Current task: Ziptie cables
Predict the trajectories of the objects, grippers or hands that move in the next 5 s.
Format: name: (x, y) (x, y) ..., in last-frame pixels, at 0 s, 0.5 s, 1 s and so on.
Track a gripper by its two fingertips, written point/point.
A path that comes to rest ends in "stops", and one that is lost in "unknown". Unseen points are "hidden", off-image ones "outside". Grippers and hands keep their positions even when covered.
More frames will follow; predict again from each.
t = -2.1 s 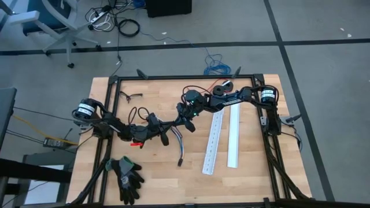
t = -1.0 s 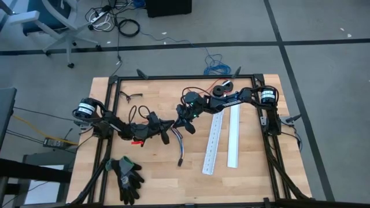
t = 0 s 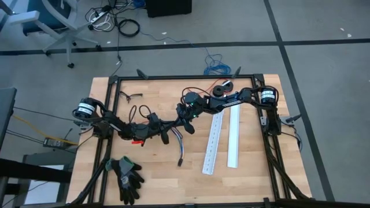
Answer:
black zip tie: (177, 131) (177, 131) (177, 131) (176, 128) (173, 124) (170, 120) (167, 118) (167, 120) (168, 121) (175, 126) (180, 130)
robot's left gripper: (175, 122)/(175, 123) (175, 122)/(175, 122) (175, 122)/(175, 122) (175, 120)/(175, 120) (171, 112)/(171, 112) (161, 102)/(161, 102) (152, 97)/(152, 97) (151, 99)/(151, 99) (158, 109)/(158, 109) (164, 117)/(164, 117) (169, 126)/(170, 128)
robot's right gripper: (172, 125)/(172, 125) (172, 125)/(172, 125) (173, 129)/(173, 128) (174, 133)/(174, 131) (176, 137)/(175, 135) (177, 140)/(177, 138) (177, 141)/(177, 139) (177, 139)/(177, 138) (177, 139)/(175, 134) (176, 129)/(174, 122) (188, 123)/(187, 117)

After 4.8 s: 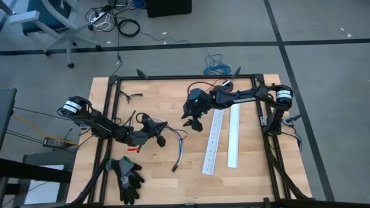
black zip tie: (181, 131) (178, 129) (178, 127) (179, 124) (181, 123) (180, 124) (179, 125) (178, 126) stops
white slotted cable duct: (213, 140) (213, 140) (213, 140) (213, 140) (213, 140) (213, 140) (210, 138) (205, 136) (201, 134) (200, 133) (199, 132)
robot's left gripper: (167, 122)/(168, 123) (170, 124)/(172, 128) (174, 121)/(176, 126) (177, 112)/(178, 118) (175, 111)/(175, 116) (174, 116)/(173, 121) (171, 117)/(171, 122) (170, 119)/(170, 125) (166, 119)/(166, 124) (163, 121)/(164, 126) (163, 121)/(162, 127)
robot's right gripper: (182, 125)/(181, 119) (191, 119)/(191, 113) (199, 117)/(200, 112) (207, 116)/(210, 112) (208, 125)/(211, 120) (212, 133)/(214, 128) (217, 139)/(220, 136) (223, 126)/(226, 123) (200, 112)/(202, 108) stops

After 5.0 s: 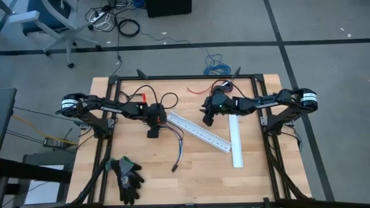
robot's right gripper: (199, 110)/(201, 107) (199, 114)/(200, 110) (199, 114)/(200, 110) (199, 114)/(200, 111) (198, 118)/(199, 114) (198, 125)/(199, 122) (197, 127)/(198, 123) (190, 130)/(191, 127) (186, 140)/(188, 138) (177, 152)/(180, 150) (176, 155)/(180, 154)

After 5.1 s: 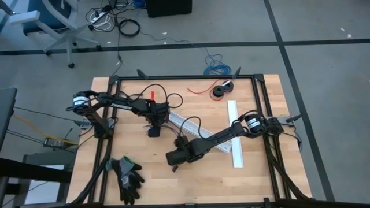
multicolored wire bundle with black connector: (172, 138) (177, 138) (179, 139) stops
black zip tie: (176, 127) (180, 122) (180, 128) stops
robot's right gripper: (177, 156)/(181, 155) (192, 156)/(195, 154) (190, 158)/(194, 155) (191, 160)/(195, 158) (192, 163)/(196, 161) (195, 164)/(198, 163) (196, 164)/(196, 164) stops

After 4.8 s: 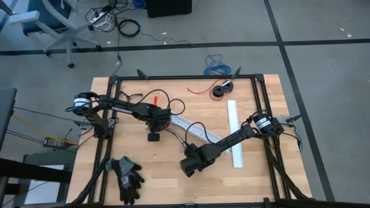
multicolored wire bundle with black connector: (180, 139) (180, 139) (182, 143) (188, 132) (191, 132) (193, 132) (194, 132) stops
black zip tie: (183, 129) (182, 129) (183, 130) (186, 118) (188, 118) (190, 119) (191, 119) (193, 119) (198, 121) (202, 122) (204, 124)
robot's left gripper: (158, 129)/(157, 131) (158, 130)/(158, 130) (157, 131)/(157, 131) (163, 122)/(163, 122) (168, 121)/(168, 122) (171, 122)/(171, 123) (171, 122)/(171, 123) (171, 121)/(171, 123) (171, 121)/(171, 122) (171, 123)/(171, 124) (169, 121)/(168, 128)
robot's right gripper: (195, 163)/(195, 162) (196, 161)/(196, 161) (199, 161)/(199, 161) (209, 149)/(209, 149) (220, 145)/(220, 145) (223, 145)/(224, 145) (224, 145)/(224, 144) (228, 143)/(229, 141) (227, 144)/(229, 139) (223, 143)/(227, 138) (226, 150)/(230, 146)

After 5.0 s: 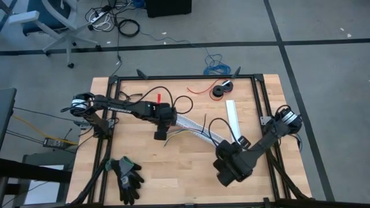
black zip tie: (204, 124) (205, 122) (205, 122) (203, 127) (202, 130) (201, 130) (206, 126) (217, 119) (217, 119) stops
robot's left gripper: (169, 121)/(168, 128) (169, 128)/(169, 134) (173, 131)/(173, 136) (173, 135)/(174, 140) (173, 135)/(173, 138) (172, 138)/(172, 138) (171, 129)/(170, 129) (172, 120)/(172, 121) stops
robot's right gripper: (226, 150)/(230, 146) (228, 156)/(232, 153) (227, 157)/(231, 154) (227, 157)/(231, 154) (227, 157)/(230, 154) (227, 157)/(230, 154) (226, 157)/(230, 154) (221, 156)/(225, 153) (205, 158)/(209, 155) (205, 155)/(209, 152) (209, 153)/(211, 151)

